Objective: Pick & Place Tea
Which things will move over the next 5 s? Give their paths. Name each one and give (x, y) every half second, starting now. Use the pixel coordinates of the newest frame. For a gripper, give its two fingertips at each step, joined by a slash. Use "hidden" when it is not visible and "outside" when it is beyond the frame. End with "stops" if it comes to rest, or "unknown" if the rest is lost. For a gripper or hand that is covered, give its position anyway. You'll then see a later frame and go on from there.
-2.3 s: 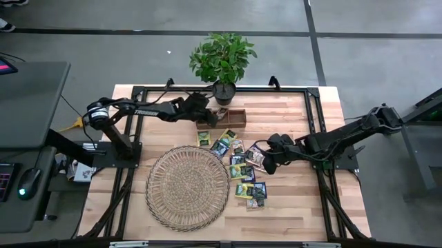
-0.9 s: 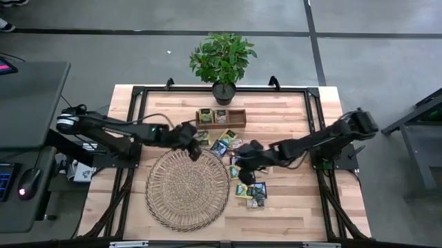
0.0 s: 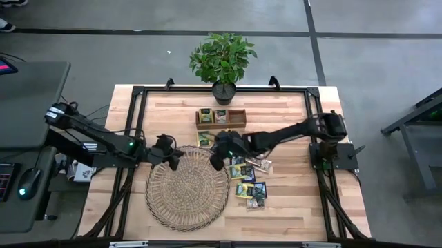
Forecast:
robot's left gripper: (185, 153)/(185, 153) (184, 145)/(184, 145) (187, 143)/(187, 143) (185, 146)/(185, 146) (185, 149)/(185, 149) (184, 150)/(184, 150) (184, 151)/(184, 151) (184, 151)/(184, 151) (184, 153)/(184, 153) (186, 153)/(186, 153) (189, 157)/(189, 157)
robot's right gripper: (213, 151)/(213, 151) (209, 143)/(209, 143) (209, 146)/(209, 146) (210, 149)/(210, 145) (208, 147)/(206, 139) (210, 146)/(207, 138) (212, 149)/(211, 141) (212, 147)/(212, 147) (208, 147)/(208, 147) (210, 154)/(210, 154) (204, 163)/(204, 163)

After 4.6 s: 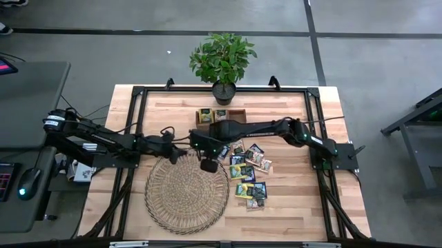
yellow-green tea packet: hidden hidden (215, 146) (210, 128) (206, 121) (204, 120) (203, 120) (202, 120) (200, 119) (201, 120) (203, 122)
robot's left gripper: (188, 153)/(188, 153) (189, 158)/(189, 158) (193, 150)/(193, 150) (193, 140)/(193, 140) (189, 132)/(193, 136) (198, 129)/(201, 135) (203, 121)/(207, 127) (202, 119)/(207, 125) (203, 120)/(204, 121) (203, 121)/(203, 121) (203, 123)/(203, 123)
robot's right gripper: (210, 157)/(210, 157) (204, 162)/(204, 162) (212, 150)/(212, 150) (207, 133)/(207, 133) (203, 124)/(203, 124) (202, 125)/(202, 125) (202, 124)/(202, 124) (200, 123)/(200, 123) (199, 123)/(199, 123) (195, 127)/(196, 127) (199, 137)/(199, 134)

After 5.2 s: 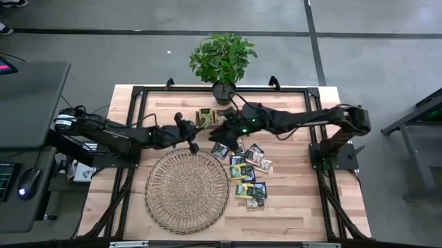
yellow-green tea packet: (204, 123) (203, 116) stops
robot's left gripper: (204, 127)/(204, 127) (202, 119)/(202, 119) (204, 118)/(204, 118) (204, 116)/(204, 116) (204, 114)/(204, 116) (202, 111)/(204, 116) (204, 102)/(206, 107) (198, 110)/(199, 111) (190, 113)/(190, 113) (193, 132)/(193, 132) (202, 147)/(202, 147)
robot's right gripper: (211, 140)/(211, 135) (232, 149)/(234, 142) (233, 153)/(235, 146) (233, 153)/(235, 145) (233, 153)/(235, 145) (233, 153)/(235, 145) (233, 152)/(235, 145) (237, 153)/(239, 146) (248, 157)/(251, 150) (247, 173)/(250, 167) (239, 163)/(242, 157)

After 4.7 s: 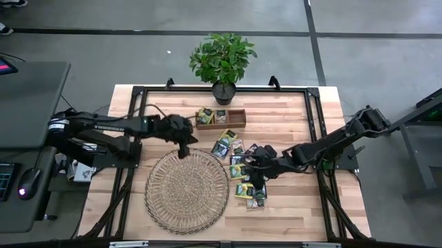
robot's left gripper: (198, 141)/(198, 141) (206, 149)/(206, 149) (209, 149)/(209, 149) (209, 143)/(210, 145) (208, 142)/(211, 145) (211, 146)/(214, 148) (210, 145)/(213, 146) (213, 148)/(217, 149) (218, 152)/(221, 153) (218, 149)/(220, 150) (219, 149)/(219, 149)
robot's right gripper: (245, 171)/(248, 165) (233, 162)/(236, 156) (227, 157)/(228, 157) (226, 156)/(226, 156) (225, 153)/(225, 153) (224, 155)/(224, 155) (225, 157)/(225, 157) (225, 159)/(225, 159) stops

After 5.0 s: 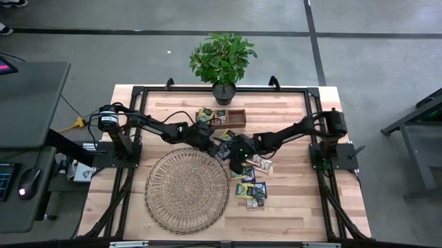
dark blue tea packet: (224, 151) (228, 150) (231, 149) (231, 150) (232, 150) (232, 149) (233, 145) (236, 128) (237, 115) stops
robot's left gripper: (219, 149)/(219, 149) (226, 150)/(226, 150) (228, 147)/(228, 147) (228, 149)/(228, 149) (231, 148)/(231, 148) (231, 149)/(231, 149) (225, 146)/(226, 151) (208, 146)/(210, 150) (206, 144)/(208, 147) stops
robot's right gripper: (228, 159)/(228, 159) (233, 150)/(234, 150) (236, 149)/(236, 143) (235, 146)/(236, 139) (234, 152)/(235, 145) (235, 148)/(235, 148) (238, 147)/(238, 147) (240, 132)/(240, 132) (238, 109)/(238, 109) stops

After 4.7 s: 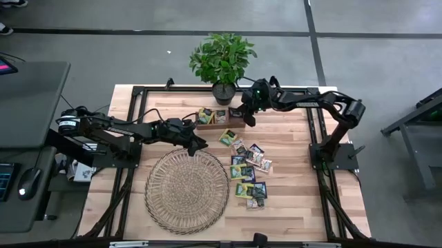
robot's left gripper: (207, 142)/(209, 146) (207, 142)/(209, 145) (207, 142)/(209, 145) (207, 145)/(209, 149) (208, 165)/(208, 170) (222, 185)/(222, 187) (237, 193)/(237, 193) (237, 196)/(237, 196) (240, 195)/(240, 195) (238, 192)/(238, 192) (235, 191)/(235, 191)
robot's right gripper: (236, 111)/(236, 111) (237, 113)/(238, 109) (240, 110)/(241, 105) (249, 137)/(249, 137) (258, 165)/(258, 165) (262, 189)/(262, 189) (258, 192)/(258, 192) (255, 194)/(259, 192) (255, 194)/(261, 192) (251, 200)/(257, 199) (247, 194)/(253, 192)

